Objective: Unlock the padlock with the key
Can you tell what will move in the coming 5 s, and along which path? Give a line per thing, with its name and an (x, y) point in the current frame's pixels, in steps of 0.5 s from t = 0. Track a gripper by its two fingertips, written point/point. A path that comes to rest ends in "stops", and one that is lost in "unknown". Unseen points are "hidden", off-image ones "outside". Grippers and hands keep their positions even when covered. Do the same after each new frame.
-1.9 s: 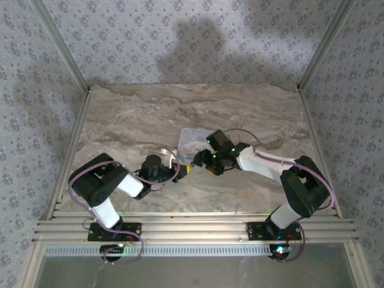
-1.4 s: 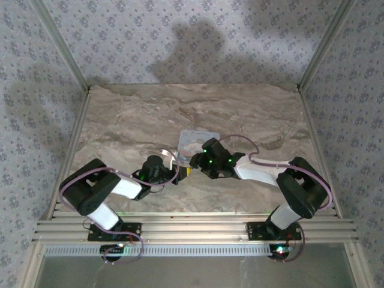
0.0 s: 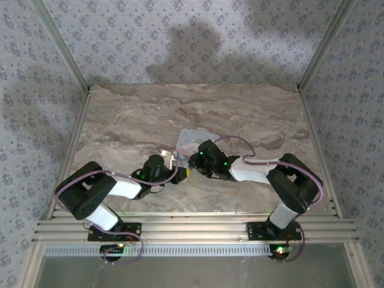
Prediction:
robot's left gripper: (189, 171)/(189, 171) (187, 171)/(190, 171) (176, 164)/(187, 165) (181, 174)/(188, 174) (184, 167)/(187, 166) (187, 168)/(188, 167) (188, 168)/(188, 168) (188, 171)/(188, 171) stops
robot's right gripper: (190, 162)/(194, 165) (192, 163)/(194, 165) (193, 163)/(194, 164) (192, 160)/(193, 162) (192, 160)/(193, 161) (192, 160)/(193, 161) (192, 159)/(199, 167) (197, 164)/(206, 172) (189, 164)/(198, 172) (184, 162)/(192, 169) (188, 164)/(190, 166)

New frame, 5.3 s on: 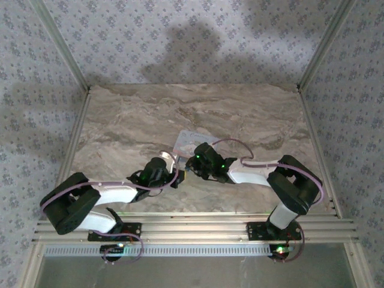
light blue tin box: (194, 150) (196, 149) (197, 149) (197, 149) (197, 149) (196, 149) (196, 149) (198, 149) (209, 148) (211, 149) (211, 150)
small blue padlock: (188, 167) (191, 167) (190, 168) (190, 168) (190, 168) (190, 168) (191, 168) (197, 168) (215, 166) (218, 166) (219, 168)
small metal key: (185, 173) (187, 173) (187, 173) (187, 173) (187, 173) (187, 173) (188, 173) (193, 172) (213, 172) (216, 173) (217, 174)
robot's right gripper: (188, 165)/(190, 166) (190, 165)/(193, 168) (188, 164)/(197, 172) (189, 166)/(196, 172) (189, 168)/(194, 172) (188, 168)/(192, 171) (190, 170)/(190, 170) (196, 171)/(196, 171) (214, 169)/(214, 169) (218, 170)/(218, 170) (220, 171)/(220, 171)

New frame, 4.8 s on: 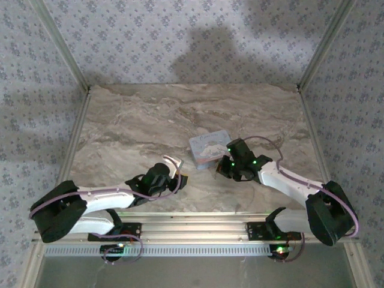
small blue padlock: (218, 167) (221, 170) (221, 169) (224, 166) (225, 163) (226, 159) (229, 155) (235, 150) (205, 158) (170, 167) (146, 168)
small metal key: (215, 174) (219, 175) (219, 174) (223, 172) (225, 168) (227, 164) (229, 160) (235, 156) (204, 164) (169, 173) (144, 173)
robot's left gripper: (180, 172)/(187, 176) (178, 173)/(185, 177) (178, 173)/(185, 177) (178, 173)/(185, 177) (178, 173)/(185, 177) (177, 172)/(184, 176) (174, 172)/(181, 176) (171, 171)/(180, 175) (142, 153)/(163, 155) (123, 164)/(144, 161) (117, 170)/(138, 165)
robot's right gripper: (218, 170)/(218, 170) (221, 174)/(221, 174) (221, 173)/(221, 173) (225, 170)/(225, 170) (226, 165)/(226, 165) (228, 162)/(228, 162) (232, 155)/(232, 155) (237, 153)/(237, 153) (218, 154)/(218, 154) (163, 172)/(163, 172) (144, 169)/(146, 169)

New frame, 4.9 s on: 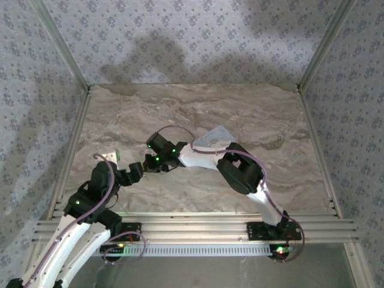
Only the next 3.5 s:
robot's left gripper: (117, 169)/(138, 164) (116, 170)/(137, 165) (112, 149)/(134, 145) (119, 133)/(141, 136) (111, 148)/(132, 149) (106, 141)/(127, 138) (107, 138)/(127, 136) (108, 138)/(128, 136)
robot's right gripper: (145, 170)/(145, 170) (149, 159)/(160, 160) (193, 121)/(208, 121) (258, 146)/(281, 149) (265, 150)/(288, 155) (265, 142)/(286, 147) (259, 134)/(280, 136) (259, 135)/(280, 137)

